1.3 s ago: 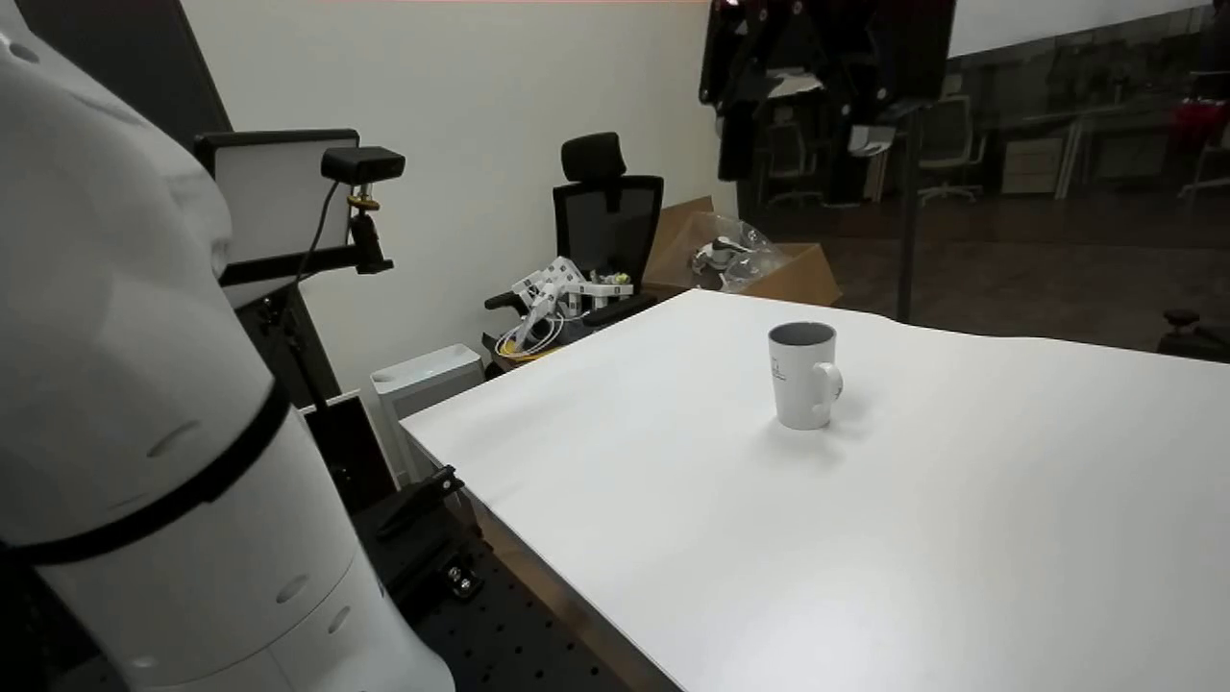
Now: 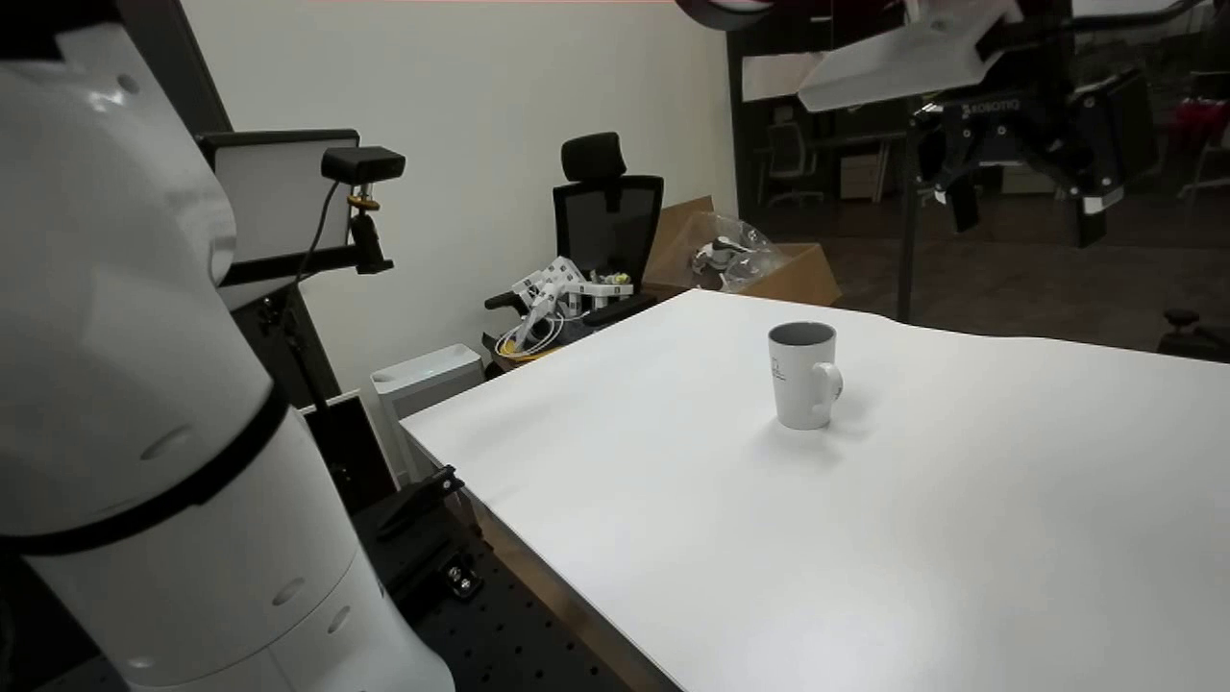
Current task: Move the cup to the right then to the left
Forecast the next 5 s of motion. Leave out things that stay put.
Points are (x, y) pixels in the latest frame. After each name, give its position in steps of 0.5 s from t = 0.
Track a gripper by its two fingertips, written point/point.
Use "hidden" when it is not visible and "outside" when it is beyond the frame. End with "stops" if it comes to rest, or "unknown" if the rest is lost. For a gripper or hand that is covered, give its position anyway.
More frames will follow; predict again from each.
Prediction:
gripper: (1087, 237)/(973, 225) (1079, 248)/(972, 236) (1047, 256)/(951, 252) (1041, 269)/(947, 264) (876, 291)/(805, 272) (868, 304)/(797, 284) (900, 318)/(823, 302) (914, 335)/(837, 319) (907, 339)/(833, 325) (898, 340)/(825, 326) (869, 361)/(801, 347)

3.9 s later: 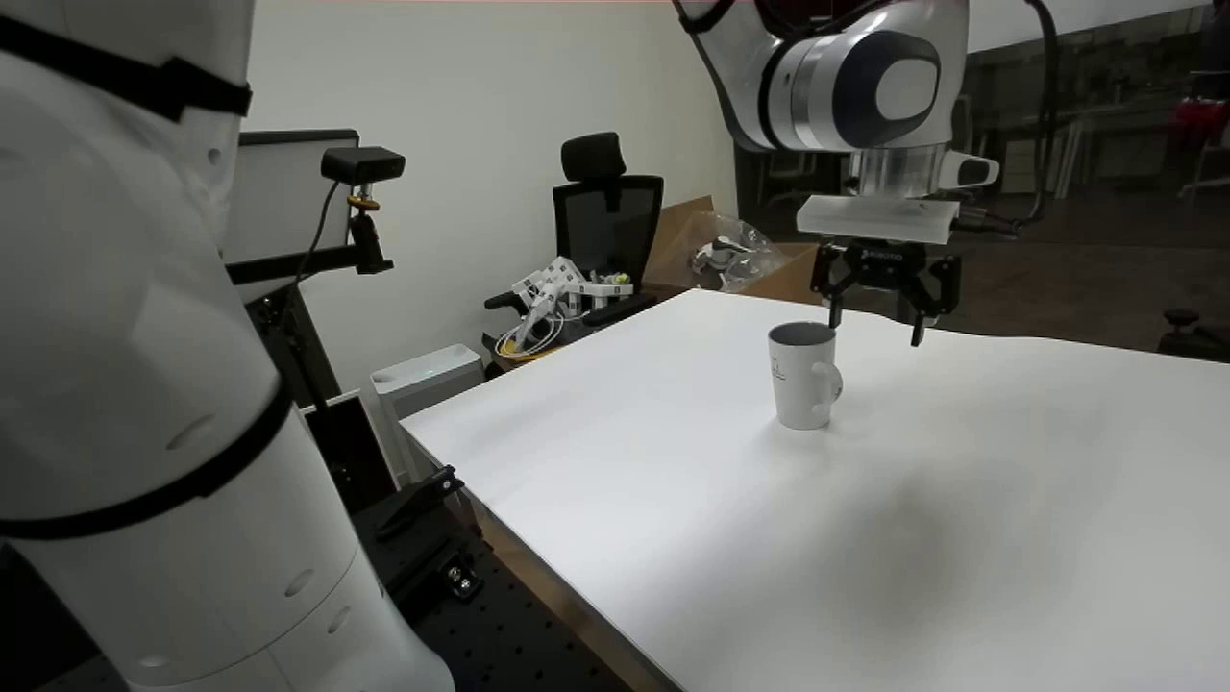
white mug: (803, 375) (803, 375) (803, 375) (804, 376) (803, 377) (799, 378) (796, 381) (783, 404) (792, 434) (834, 442) (840, 435)
gripper: (914, 341)/(839, 326) (904, 339)/(831, 326) (874, 353)/(805, 340) (858, 371)/(814, 361) (838, 367)/(829, 366) (830, 367)/(823, 366) (828, 369)/(821, 368) (813, 396)/(807, 394) (817, 430)/(811, 426) (856, 441)/(850, 436) (858, 437)/(853, 431)

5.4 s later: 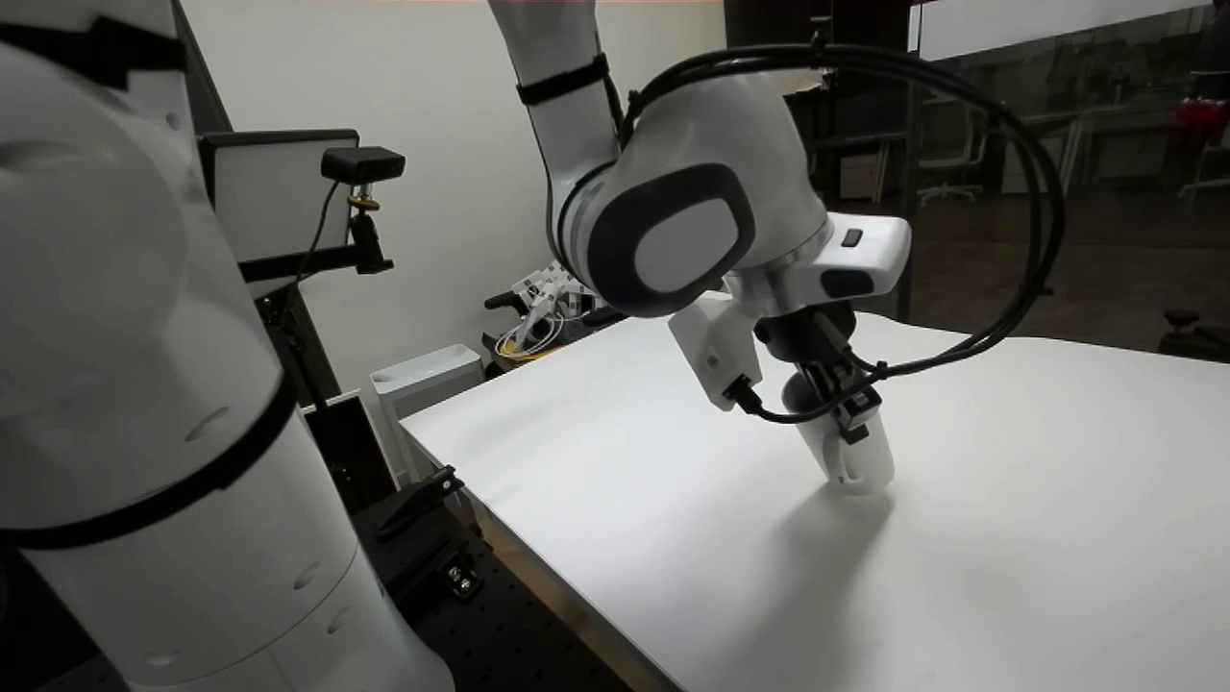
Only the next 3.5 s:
white mug: (842, 431) (801, 387) (764, 390) (740, 390) stops
gripper: (858, 433)/(853, 428) (792, 373)/(788, 368) (918, 378)/(896, 359) (860, 366)/(859, 365) (843, 353)/(829, 345) (843, 354)/(828, 345) stops

